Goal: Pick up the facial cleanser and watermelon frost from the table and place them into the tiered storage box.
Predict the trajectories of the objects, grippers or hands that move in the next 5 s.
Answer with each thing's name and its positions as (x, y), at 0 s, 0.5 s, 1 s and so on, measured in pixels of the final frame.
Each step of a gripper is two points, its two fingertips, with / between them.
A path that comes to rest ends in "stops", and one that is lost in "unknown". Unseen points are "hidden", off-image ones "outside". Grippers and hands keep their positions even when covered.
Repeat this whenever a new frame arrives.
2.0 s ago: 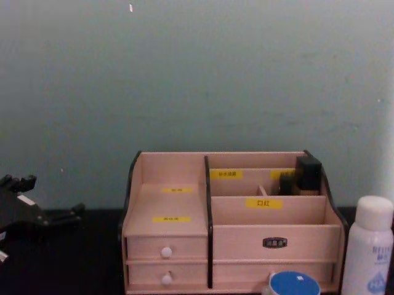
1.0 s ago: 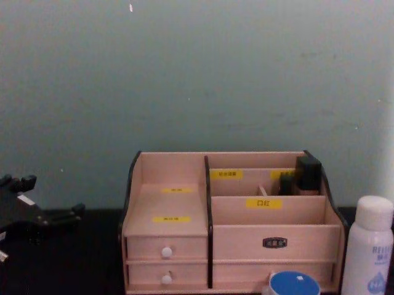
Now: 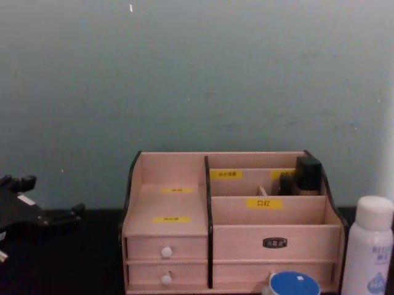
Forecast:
white spray bottle: (368, 258) (368, 258) (368, 258) (368, 258) (368, 258) (368, 258) (370, 255) (373, 239) (340, 196) (307, 153) (280, 129)
robot's right gripper: outside outside (370, 251)/outside (349, 254)/(391, 234) (346, 256)/(388, 237) (349, 254)/(383, 239) (354, 251)/(378, 240) (371, 231)/outside (350, 162)/(374, 155) (298, 126)/(321, 120) (263, 119)/(286, 113)

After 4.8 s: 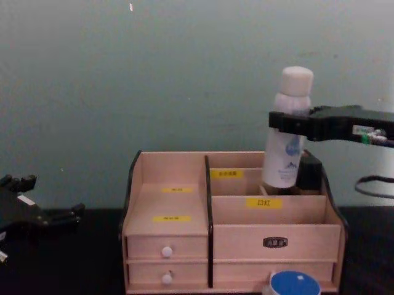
white spray bottle: (288, 127) (270, 132) (256, 139) (247, 149) (247, 160) (247, 170) (246, 175) stops
robot's right gripper: (273, 119)/(296, 112) (252, 123)/(274, 117) (242, 129)/(264, 123) (234, 139)/(255, 134) (233, 156)/(254, 150) (234, 163)/(255, 156) (234, 164)/(257, 157) (228, 166)/(263, 155) (235, 147)/(271, 137) (257, 181)/(293, 167) (282, 235)/(315, 212)

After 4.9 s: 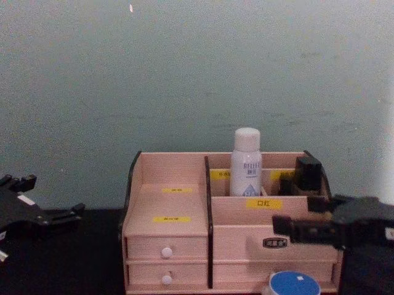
clear jar with blue lid: (292, 294) (292, 294) (292, 294) (292, 294) (292, 294) (292, 294) (292, 294) (291, 294) (291, 294) (292, 272) (279, 222)
robot's right gripper: (278, 226)/(312, 205) (292, 287)/(322, 254) outside/(322, 275) outside/(317, 275) outside/(310, 272) outside/(310, 274) outside/(310, 274) outside/(305, 278) outside/(305, 278) (286, 272)/(307, 250) (273, 205)/(295, 187)

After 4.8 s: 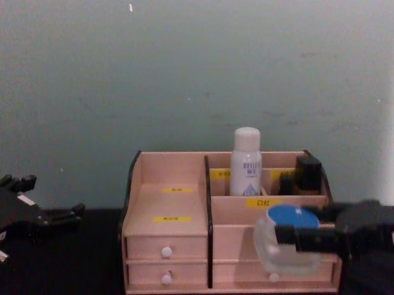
clear jar with blue lid: (289, 240) (265, 194) (233, 181) (201, 169) (181, 166) (179, 175) (176, 185) (175, 189) stops
robot's right gripper: (281, 230)/(303, 211) (254, 184)/(277, 168) (215, 154)/(238, 140) (181, 143)/(206, 131) (166, 164)/(191, 152) (164, 180)/(188, 167) (164, 181)/(188, 168) (160, 183)/(193, 166) (164, 173)/(197, 157) (194, 128)/(229, 117) (248, 83)/(284, 75)

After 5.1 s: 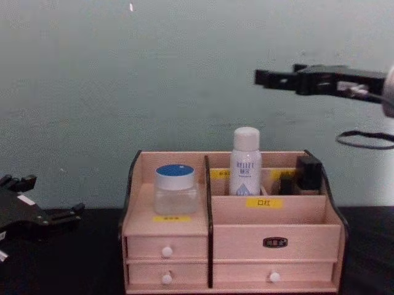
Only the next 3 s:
robot's right gripper: (261, 77)/(298, 70) (344, 100)/(389, 93) (367, 182)/outside (366, 197)/outside stops

